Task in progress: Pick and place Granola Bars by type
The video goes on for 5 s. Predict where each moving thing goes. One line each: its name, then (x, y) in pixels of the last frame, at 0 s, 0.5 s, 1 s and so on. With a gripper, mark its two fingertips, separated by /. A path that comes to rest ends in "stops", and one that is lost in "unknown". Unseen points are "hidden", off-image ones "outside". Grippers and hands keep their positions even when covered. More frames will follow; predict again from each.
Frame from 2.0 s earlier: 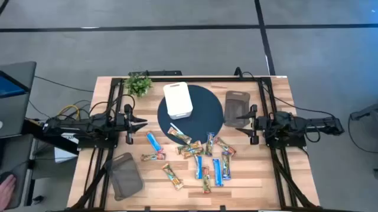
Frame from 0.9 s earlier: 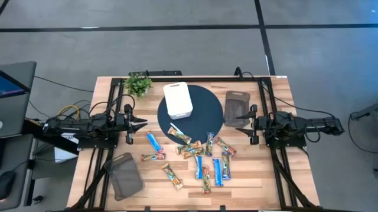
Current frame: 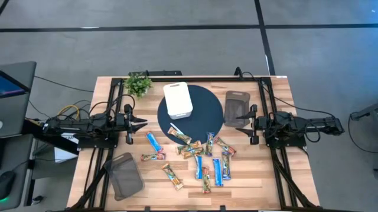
robot's left gripper: (147, 121)/(148, 123) (147, 121)/(148, 123) (145, 116)/(145, 118) (141, 107)/(140, 108) (143, 110)/(142, 110) (144, 112)/(144, 113) (132, 105)/(131, 106) (130, 111)/(128, 112) (147, 121)/(145, 123) (159, 138)/(158, 140) (162, 133)/(161, 134)
robot's right gripper: (235, 129)/(235, 119) (235, 129)/(235, 119) (235, 129)/(235, 119) (238, 125)/(236, 117) (251, 113)/(245, 110) (249, 104)/(245, 102) (253, 102)/(248, 98) (218, 124)/(218, 116) (211, 137)/(213, 130) (209, 143)/(214, 137) (225, 141)/(231, 135)

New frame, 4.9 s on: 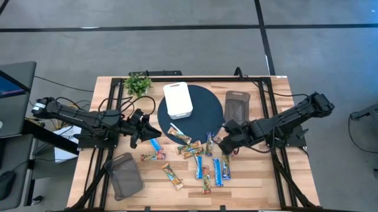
red granola bar: (225, 146) (225, 146) (225, 146) (225, 146) (225, 147) (226, 147) (229, 131) (237, 110) hidden hidden (232, 108)
robot's left gripper: (162, 133)/(161, 135) (161, 133)/(161, 135) (161, 135)/(161, 137) (161, 135)/(161, 137) (161, 134)/(161, 136) (161, 132)/(161, 134) (161, 131)/(161, 133) (161, 128)/(161, 130) (161, 133)/(161, 135) (155, 146)/(155, 148) (149, 154)/(149, 156)
robot's right gripper: (225, 141)/(231, 135) (226, 148)/(229, 140) (224, 149)/(229, 143) (224, 150)/(229, 143) (225, 152)/(229, 147) (225, 147)/(227, 145) (224, 129)/(226, 128) (240, 106)/(242, 105) (233, 106)/(240, 103) (217, 120)/(221, 112) (215, 130)/(218, 120)

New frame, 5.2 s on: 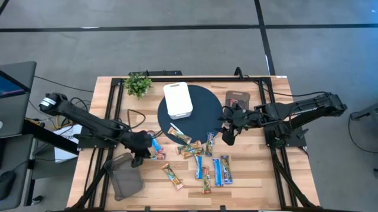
red granola bar: (153, 157) (153, 157) (152, 156) (153, 154) (159, 153) (182, 143) (199, 138) stops
robot's left gripper: (152, 155)/(151, 158) (155, 155)/(154, 161) (154, 152)/(153, 159) (155, 151)/(155, 154) (162, 152)/(162, 153) (191, 131)/(191, 134) (183, 128)/(183, 133) (180, 126)/(179, 132) (182, 132)/(181, 138) stops

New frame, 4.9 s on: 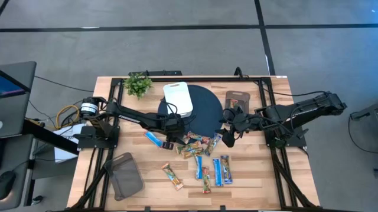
gray translucent bin: (125, 176) (125, 176) (125, 176) (125, 176) (125, 176) (125, 176) (125, 176) (125, 176) (125, 176) (129, 172) (134, 167)
robot's left gripper: (180, 132)/(178, 137) (178, 133)/(177, 139) (177, 137)/(177, 138) (179, 137)/(179, 138) (176, 137)/(176, 137) (151, 150)/(151, 150) (127, 171)/(127, 171) (121, 171)/(121, 172) (128, 167)/(126, 172) (135, 168)/(134, 172) (144, 158)/(144, 163)
robot's right gripper: (215, 131)/(219, 122) (215, 131)/(219, 122) (215, 131)/(219, 122) (216, 131)/(219, 122) (217, 131)/(220, 122) (216, 126)/(219, 117) (214, 120)/(217, 112) (212, 120)/(216, 112) stops

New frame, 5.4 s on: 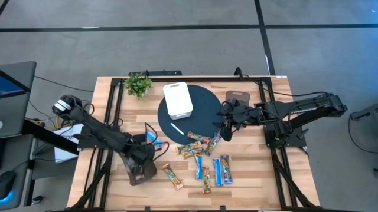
robot's left gripper: (146, 157)/(146, 161) (161, 136)/(162, 141) (162, 129)/(163, 133) (161, 126)/(163, 130) (161, 126)/(163, 130) (161, 126)/(163, 130) (161, 126)/(163, 130) (161, 124)/(163, 128) (161, 123)/(163, 127) (161, 126)/(162, 130) (159, 130)/(158, 134)
robot's right gripper: (213, 124)/(216, 115) (210, 135)/(213, 125) (201, 142)/(204, 134) (200, 141)/(203, 133) (200, 142)/(203, 135) (200, 140)/(201, 139) (202, 134)/(203, 133) (239, 111)/(240, 111) (242, 106)/(244, 105) (236, 108)/(241, 105) (211, 119)/(215, 112)

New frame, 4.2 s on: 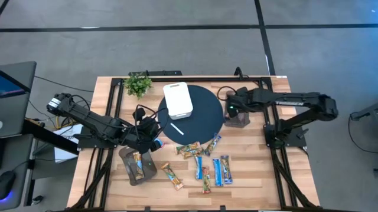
robot's left gripper: (161, 123)/(163, 127) (159, 131)/(159, 135) (158, 130)/(157, 134) (158, 132)/(157, 136) (169, 132)/(168, 136) (172, 135)/(172, 139) (173, 134)/(173, 138) (184, 137)/(184, 141) (188, 144)/(187, 148) stops
robot's right gripper: (241, 105)/(244, 104) (224, 111)/(229, 106) (210, 126)/(213, 119) (212, 135)/(215, 128) (205, 142)/(207, 135) (204, 148)/(204, 142) (210, 147)/(211, 143) (208, 152)/(209, 147) (211, 152)/(212, 147) stops

